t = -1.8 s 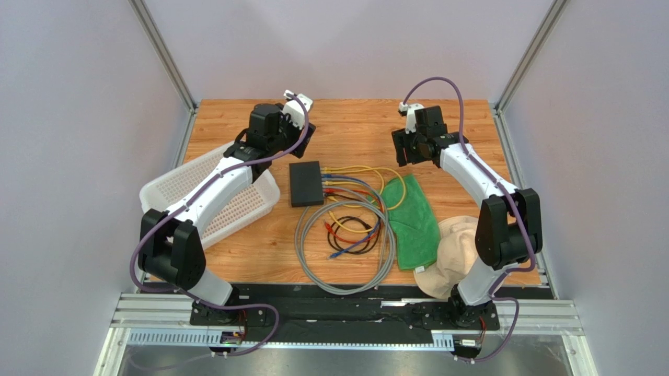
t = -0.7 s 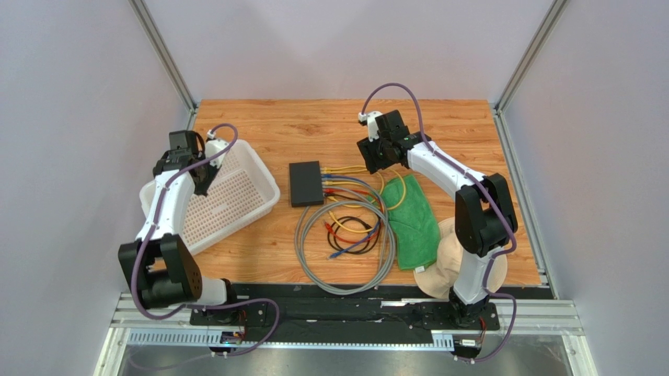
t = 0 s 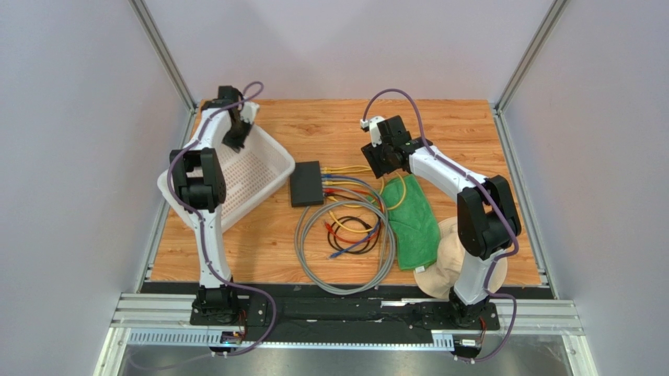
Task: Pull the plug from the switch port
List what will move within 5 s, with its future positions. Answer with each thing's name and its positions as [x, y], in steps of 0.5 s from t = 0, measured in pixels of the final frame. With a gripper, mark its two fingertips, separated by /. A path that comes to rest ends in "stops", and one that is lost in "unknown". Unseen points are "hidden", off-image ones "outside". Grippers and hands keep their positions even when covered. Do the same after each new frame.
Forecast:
white plastic basket: [227, 178] [214, 152] stops
green cloth: [411, 221] [411, 221] [420, 209] [432, 192] [442, 176] stops
beige bucket hat: [460, 257] [460, 257] [462, 256] [463, 255] [463, 256] [468, 257] stops
black network switch: [306, 184] [306, 184] [306, 184] [306, 184] [306, 184] [306, 184] [306, 184] [307, 183] [312, 182] [320, 181] [324, 182]
yellow ethernet cable: [371, 192] [371, 192] [371, 192] [371, 192] [371, 192] [371, 192] [371, 192] [372, 192] [376, 195] [383, 200] [386, 203]
yellow ethernet cable: [358, 197] [358, 197] [358, 197] [358, 197] [358, 197] [358, 197] [358, 197] [358, 197] [363, 200] [372, 204] [375, 207]
robot's left gripper: [236, 151]/[236, 151] [253, 140]/[254, 140] [286, 142]/[286, 143] [288, 144]/[288, 144] [291, 149]/[292, 149] [292, 149]/[292, 149] [288, 170]/[294, 170] [288, 176]/[297, 175] [297, 173]/[306, 172] [308, 172]/[316, 172] [312, 173]/[319, 174]
robot's right gripper: [375, 172]/[388, 164] [412, 183]/[412, 183] [410, 211]/[410, 211] [452, 162]/[452, 162] [436, 196]/[439, 193] [461, 227]/[462, 226] [434, 148]/[444, 140] [374, 162]/[385, 157] [374, 167]/[385, 162] [375, 179]/[387, 174] [368, 181]/[381, 175]

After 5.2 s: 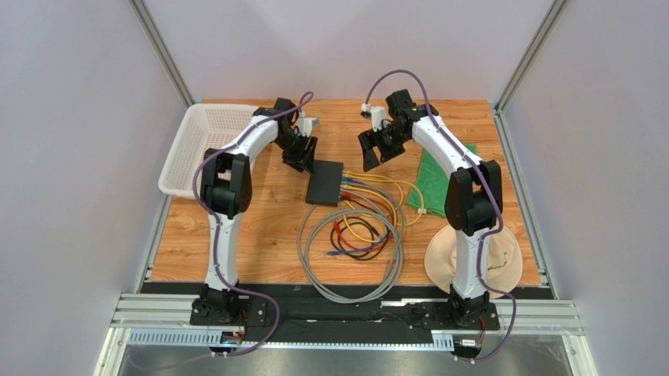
robot's left gripper: [303, 171]/[312, 172] [298, 154]/[310, 157] [304, 170]/[314, 170] [308, 174]/[317, 175] [305, 180]/[315, 181] [307, 182]/[317, 183] [310, 186]/[320, 188] [318, 164]/[319, 164] [323, 181]/[323, 181] stops
robot's right gripper: [366, 169]/[381, 162] [350, 155]/[361, 151] [343, 165]/[350, 163] [341, 176]/[347, 175] [341, 180]/[347, 177] [346, 179]/[352, 178] [343, 178]/[349, 178] stops

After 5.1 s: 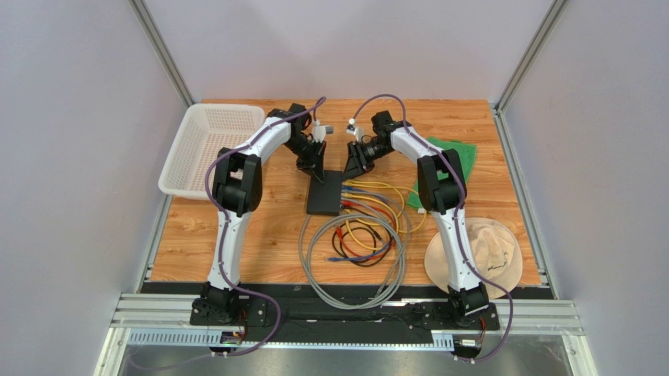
black network switch: [325, 192] [324, 193] [323, 194] [322, 194] [322, 194] [321, 194] [320, 195] [316, 200] stops
robot's left gripper: [324, 182]/[324, 182] [324, 181]/[324, 181] [324, 181]/[324, 181] [322, 177]/[325, 178] [311, 174]/[317, 174] [312, 182]/[318, 181] [314, 182]/[320, 182] [315, 183]/[320, 183] [315, 179]/[320, 179] [312, 189]/[316, 189] [312, 190]/[317, 190]

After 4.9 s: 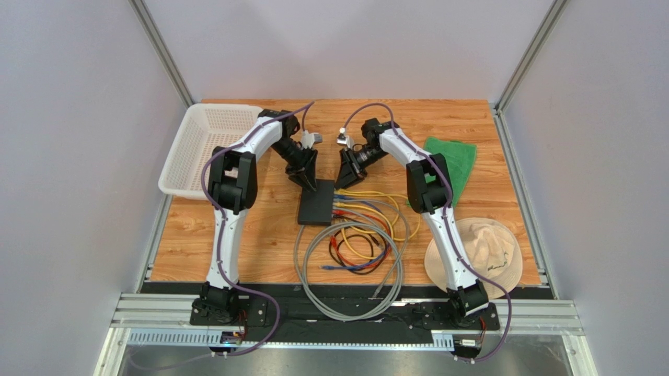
yellow ethernet cable: [383, 217] [382, 219] [380, 221] [386, 221] [389, 221] [389, 220] [389, 220] [389, 220] [392, 206] [395, 195] [389, 195]
robot's left gripper: [312, 191]/[316, 190] [313, 189]/[318, 189] [314, 188]/[318, 187] [299, 181]/[307, 181] [300, 179]/[308, 180] [300, 176]/[309, 177] [301, 178]/[309, 178] [301, 177]/[309, 178] [301, 177]/[309, 178] [300, 177]/[309, 178] [295, 196]/[305, 196]
robot's right gripper: [336, 189]/[339, 191] [337, 192]/[337, 192] [337, 194]/[337, 194] [356, 195]/[356, 195] [390, 166]/[390, 166] [392, 180]/[398, 177] [391, 195]/[397, 192] [394, 200]/[397, 198] [412, 177]/[412, 177] [415, 145]/[415, 145] [410, 152]/[421, 136]

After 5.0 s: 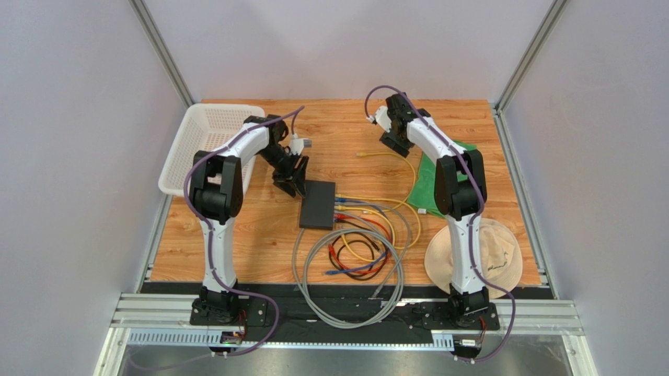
robot's left gripper: [296, 196]/[305, 196] [314, 176]/[317, 175] [310, 161]/[311, 161] [317, 181]/[317, 181] [319, 185]/[319, 185] [313, 165]/[323, 165] [303, 173]/[313, 173] [307, 185]/[314, 185] [309, 189]/[316, 189] stops
robot's right gripper: [408, 152]/[419, 136] [381, 146]/[397, 136] [372, 163]/[373, 163] [379, 176]/[379, 176] [420, 169]/[424, 169] [382, 150]/[400, 148] [349, 175]/[356, 173] [351, 185]/[359, 184] [346, 187]/[353, 188] [344, 188]/[349, 189] [345, 191]/[348, 192]

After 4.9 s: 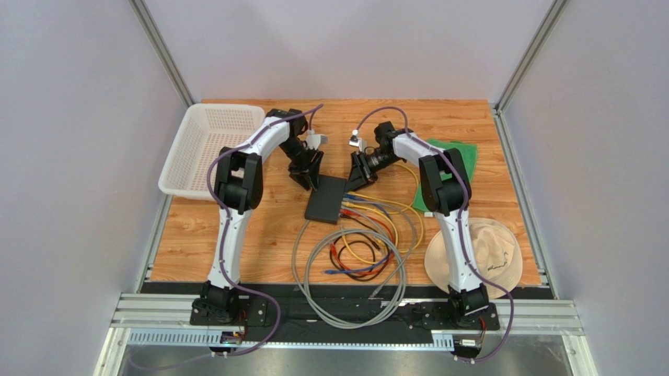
yellow ethernet cable: [389, 227] [389, 227] [389, 227] [389, 227] [389, 227] [389, 227] [390, 228] [390, 226] [393, 218] [398, 209] [395, 209]
robot's left gripper: [310, 190]/[317, 190] [310, 190]/[317, 190] [308, 188]/[316, 189] [320, 175]/[320, 175] [326, 189]/[326, 189] [328, 189]/[328, 189] [329, 190]/[329, 190] [329, 189]/[329, 189] [329, 190]/[329, 190] [329, 190]/[329, 190] [330, 184]/[330, 184]
robot's right gripper: [345, 191]/[348, 192] [346, 193]/[347, 194] [346, 194]/[347, 194] [346, 194]/[347, 194] [346, 194]/[347, 194] [347, 194]/[348, 194] [350, 195]/[351, 195] [354, 194]/[355, 194] [362, 168]/[362, 168] [385, 139]/[386, 138] [384, 141]/[403, 131]

